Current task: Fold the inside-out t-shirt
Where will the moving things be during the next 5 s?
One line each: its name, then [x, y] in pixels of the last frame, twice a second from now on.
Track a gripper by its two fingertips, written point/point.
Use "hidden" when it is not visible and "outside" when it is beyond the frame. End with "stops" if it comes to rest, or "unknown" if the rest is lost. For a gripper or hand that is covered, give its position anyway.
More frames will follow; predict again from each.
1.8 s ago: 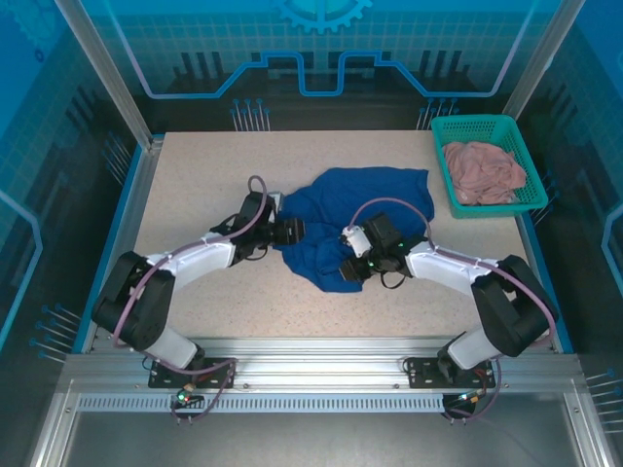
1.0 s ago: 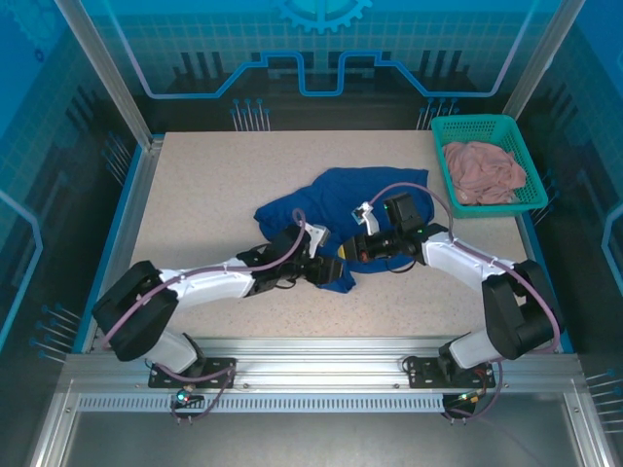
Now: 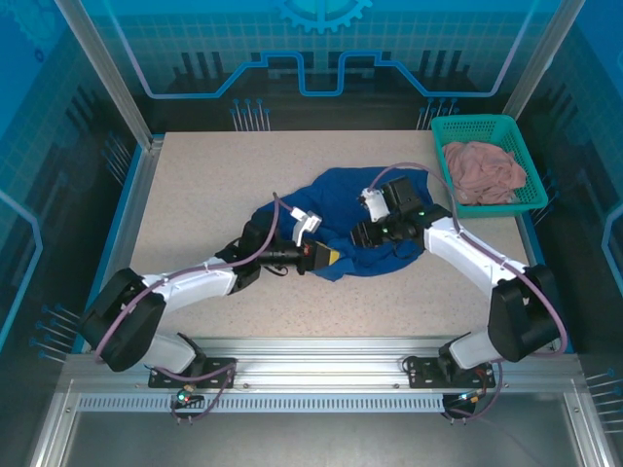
robot's left gripper: [337, 255]/[338, 255] [333, 255]/[333, 255] [324, 247]/[324, 248] [275, 241]/[285, 240] [260, 257]/[278, 254] [245, 256]/[264, 252] [245, 258]/[264, 253] [245, 258]/[264, 253] [246, 260]/[266, 255] [264, 287]/[283, 283] [272, 288]/[284, 285]
robot's right gripper: [355, 236]/[363, 233] [346, 261]/[355, 255] [338, 270]/[338, 270] [298, 300]/[300, 297] [300, 276]/[307, 266] [293, 291]/[303, 279] [301, 299]/[310, 287] [302, 298]/[308, 288] [307, 291]/[307, 290] [315, 278]/[315, 278] [319, 278]/[319, 278]

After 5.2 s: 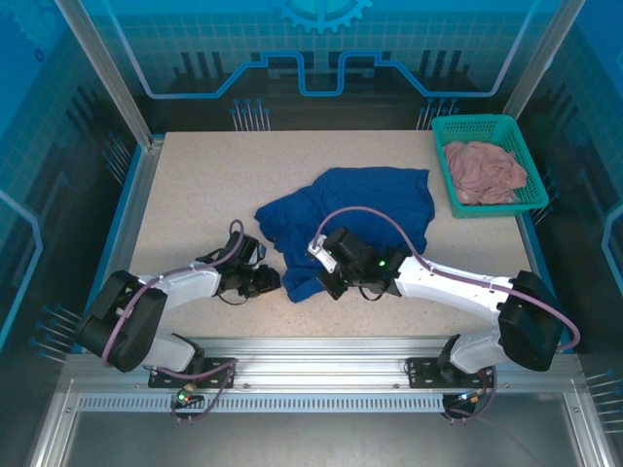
robot's left gripper: [273, 288]/[281, 286] [284, 284]/[293, 281] [290, 274]/[298, 273] [284, 276]/[296, 276] [291, 276]/[292, 276] [285, 252]/[285, 252] [280, 266]/[290, 265] [279, 267]/[292, 266] [281, 276]/[294, 275] [291, 278]/[301, 277] [299, 272]/[299, 272]
robot's right gripper: [323, 275]/[323, 275] [325, 274]/[325, 274] [325, 275]/[325, 275] [325, 277]/[325, 276] [328, 272]/[328, 272] [344, 249]/[344, 249] [340, 253]/[340, 252] stops

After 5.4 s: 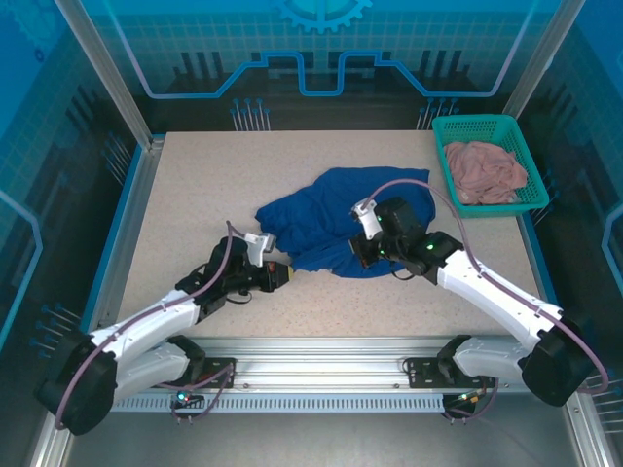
blue t-shirt: [351, 218] [352, 219] [352, 219] [353, 221] [355, 228] [355, 231] [355, 232] [356, 232] [347, 228] [332, 221] [333, 228]
robot's left gripper: [291, 272]/[291, 272] [320, 299]/[320, 299] [310, 291]/[323, 301] [316, 269]/[338, 280] [277, 242]/[301, 247] [271, 244]/[296, 244] [254, 220]/[275, 210] [275, 223]/[282, 219] [277, 190]/[277, 190] [293, 211]/[293, 211] [297, 264]/[297, 264]
robot's right gripper: [354, 240]/[355, 240] [360, 233]/[360, 233] [361, 237]/[361, 237] [355, 237]/[355, 237] [373, 294]/[375, 293] [381, 273]/[396, 268] [352, 205]/[370, 203] [347, 202]/[366, 198] [356, 182]/[356, 182] [384, 220]/[392, 219] [336, 232]/[355, 226]

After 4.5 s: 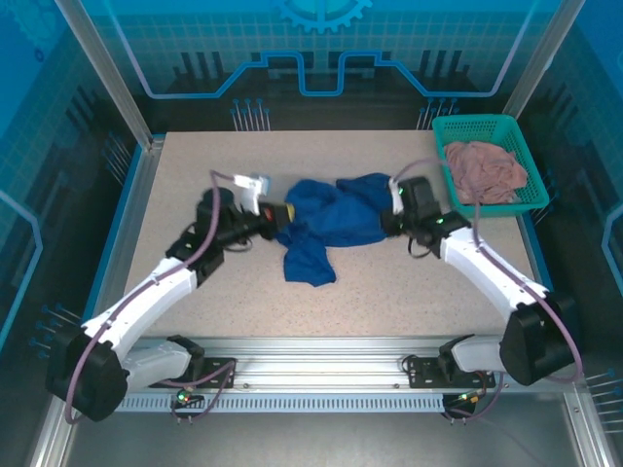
blue t-shirt: [332, 221] [333, 228] [334, 234] [333, 235] [334, 236] [334, 237] [332, 238] [332, 240] stops
robot's left gripper: [291, 208]/[292, 208] [297, 264]/[297, 264] [271, 254]/[271, 254] [274, 242]/[296, 248] [315, 227]/[330, 237] [320, 208]/[320, 209] [320, 215]/[321, 216] [312, 212]/[313, 212] [279, 223]/[297, 228] [313, 251]/[327, 256] [323, 233]/[325, 234]
robot's right gripper: [385, 217]/[392, 216] [336, 232]/[355, 226] [354, 220]/[354, 220] [353, 240]/[353, 240] [353, 235]/[353, 235] [360, 227]/[360, 227] [342, 239]/[354, 230] [337, 228]/[337, 228] stops

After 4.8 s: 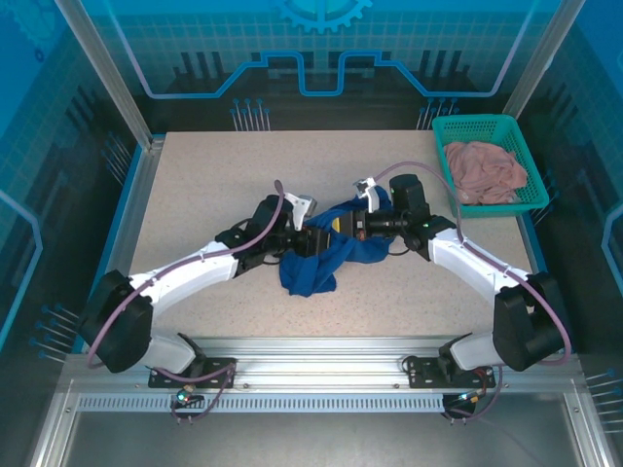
robot's left gripper: [314, 234]/[327, 238] [324, 231]/[324, 231] [324, 240]/[324, 240] [323, 242]/[324, 242] [314, 232]/[314, 232] [285, 214]/[296, 217] [295, 226]/[311, 235] [302, 226]/[302, 226] [292, 225]/[293, 226] [286, 219]/[301, 229] [319, 229]/[322, 232]
robot's right gripper: [334, 224]/[334, 224] [348, 220]/[348, 220] [345, 232]/[354, 225] [329, 249]/[339, 235] [329, 246]/[330, 246] [328, 231]/[329, 230] [328, 229]/[328, 229] [338, 225]/[339, 224] [336, 223]/[336, 222] [331, 223]/[331, 222] [330, 222]/[331, 222]

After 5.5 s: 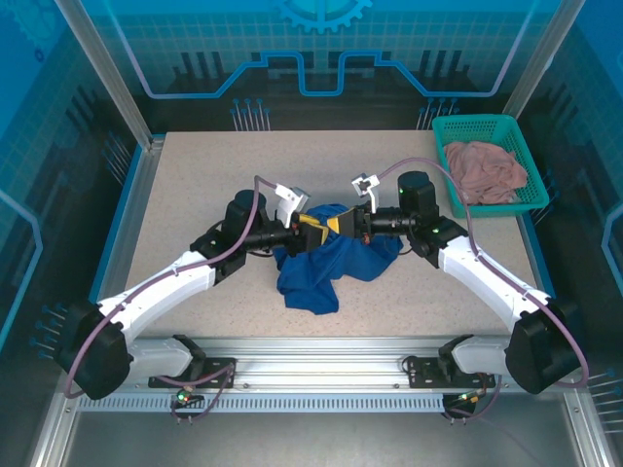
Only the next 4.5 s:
robot's left gripper: [322, 225]/[328, 231] [326, 227]/[326, 227] [322, 231]/[322, 231] [321, 232]/[321, 232] [311, 225]/[317, 229] [304, 226]/[315, 231] [317, 230]/[317, 230] [307, 230]/[308, 231] stops
robot's right gripper: [330, 222]/[330, 222] [336, 220]/[339, 217] [350, 219]/[356, 216] [331, 239]/[339, 227] [333, 234]/[333, 233] [337, 233]/[337, 233] [351, 225]/[351, 224] [358, 238]/[363, 233] [346, 251]/[356, 236] [342, 245]/[355, 224]

